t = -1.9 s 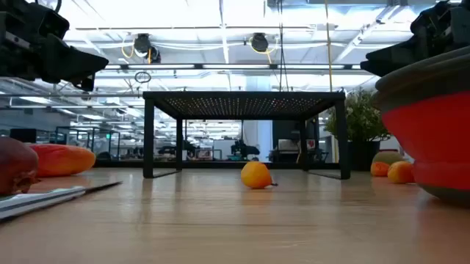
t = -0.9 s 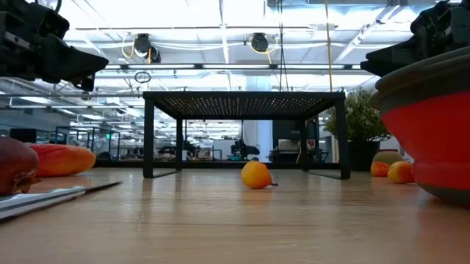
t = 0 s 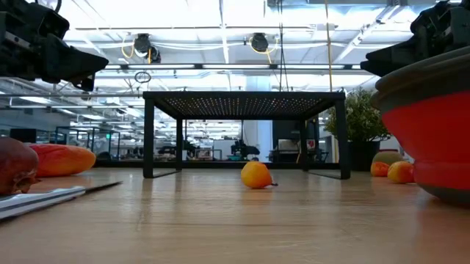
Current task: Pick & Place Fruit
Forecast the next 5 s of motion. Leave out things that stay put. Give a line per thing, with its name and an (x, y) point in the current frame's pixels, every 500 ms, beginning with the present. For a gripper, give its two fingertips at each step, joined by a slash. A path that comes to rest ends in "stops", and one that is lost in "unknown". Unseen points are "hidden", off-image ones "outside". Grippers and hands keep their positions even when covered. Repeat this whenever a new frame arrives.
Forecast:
robot's left gripper: (107, 63)/(105, 62) (107, 63)/(105, 62) (107, 63)/(105, 62) (107, 61)/(106, 60) (114, 49)/(113, 49) stops
robot's right gripper: (365, 72)/(360, 78) (365, 72)/(360, 78) (365, 72)/(360, 79) (364, 72)/(360, 79) (364, 69)/(360, 77) (371, 24)/(366, 36) (373, 20)/(367, 32) (372, 22)/(367, 33) (372, 21)/(367, 33) (367, 4)/(360, 17) (369, 8)/(357, 22)

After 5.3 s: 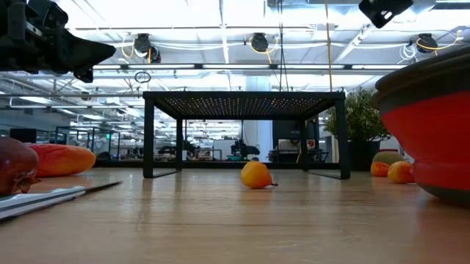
red and grey colander: (441, 123) (441, 123) (441, 123) (441, 123) (441, 123) (442, 121) (448, 111) (447, 82) (404, 28) (324, 2) (277, 5)
robot's left gripper: (115, 50)/(114, 49) (115, 50)/(114, 49) (115, 50)/(114, 49) (115, 50)/(114, 49) (115, 50)/(114, 49) (115, 50)/(114, 49) (115, 50)/(114, 49) (115, 50)/(114, 49) (115, 50)/(114, 49) (115, 49)/(114, 48) (114, 30)/(113, 28)
robot's right gripper: (394, 6)/(377, 21) (466, 58)/(439, 69) (466, 78)/(439, 87) outside/(441, 103) outside/(433, 130) outside/(437, 159) (466, 165)/(448, 167) (451, 145)/(450, 145) (397, 40)/(397, 40) outside/(308, 0) (294, 7)/(294, 7)

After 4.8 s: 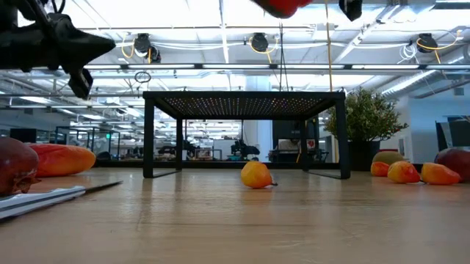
red and grey colander: (283, 3) (267, 9) (258, 14) (258, 13) (260, 11) (261, 9) (258, 9) (258, 12) (257, 17) (248, 30) (242, 41)
robot's left gripper: (115, 43)/(114, 41) (117, 28)/(116, 25) (137, 29)/(133, 12) (182, 13)/outside (216, 17)/(224, 5) (226, 23)/(238, 13) (228, 19)/(228, 19) (227, 21)/(227, 21) (224, 32)/(224, 32) (217, 49)/(217, 49) (212, 64)/(212, 64)
robot's right gripper: (296, 5)/(296, 5) (295, 13)/(295, 13) (285, 15)/(286, 15) (292, 7)/(292, 7) (292, 4)/(292, 4) (292, 3)/(292, 3) (288, 2)/(289, 2) (282, 3)/(287, 4) (279, 10)/(290, 10) (277, 6)/(289, 6) (287, 4)/(293, 4)

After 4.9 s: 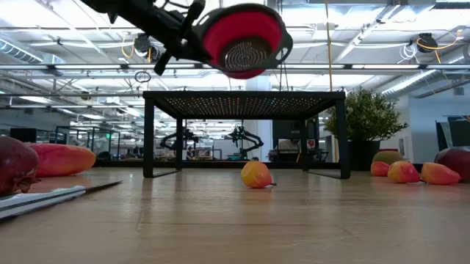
red and grey colander: (243, 40) (239, 44) (231, 56) (221, 50) (212, 44) (210, 48) (215, 56) (220, 60) (220, 65) (218, 68) (213, 68)
robot's left gripper: (212, 61)/(213, 60) (207, 67)/(207, 67) (191, 60)/(191, 60) (166, 41)/(166, 40) (160, 39)/(160, 39) (169, 48)/(169, 48) (172, 56)/(173, 56) (180, 61)/(180, 61) (176, 66)/(177, 65) (174, 69)/(178, 67) (166, 73)/(171, 70)
robot's right gripper: outside/(291, 0) (299, 9)/(299, 9) outside (337, 4)/(337, 4) (351, 14)/(351, 14) (371, 18)/(371, 18) (397, 31)/(397, 31) (398, 35)/(398, 35) stops

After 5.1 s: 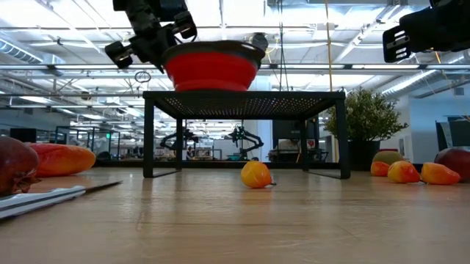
robot's left gripper: (164, 73)/(171, 70) (158, 76)/(177, 66) (155, 63)/(176, 50) (137, 35)/(155, 19) (104, 30)/(121, 13) (107, 35)/(119, 18) (96, 46)/(110, 33) (89, 53)/(101, 43) (89, 53)/(102, 43) (74, 67)/(88, 61) (52, 93)/(66, 91)
robot's right gripper: (398, 35)/(398, 35) (397, 35)/(397, 35) (397, 35)/(397, 35) (397, 35)/(397, 35) (397, 35)/(397, 35) (397, 35)/(397, 35) (384, 42)/(384, 42) (365, 57)/(365, 57) (362, 66)/(362, 66) (358, 85)/(358, 85) (357, 86)/(357, 86)

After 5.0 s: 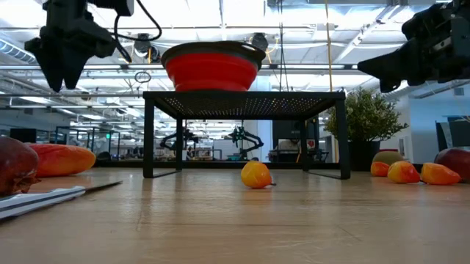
red-orange mango: (57, 160) (57, 160) (57, 160) (57, 160) (57, 160) (57, 160) (57, 160) (57, 160) (56, 160) (55, 149) (63, 97)
robot's left gripper: (52, 93)/(66, 91) (49, 97)/(61, 94) (58, 99)/(70, 94) (60, 101)/(75, 96) (46, 120)/(64, 119) (47, 130)/(70, 129) (42, 143)/(69, 143) (38, 166)/(67, 166) (27, 173)/(53, 174) (23, 172)/(46, 173) (39, 115)/(63, 115)

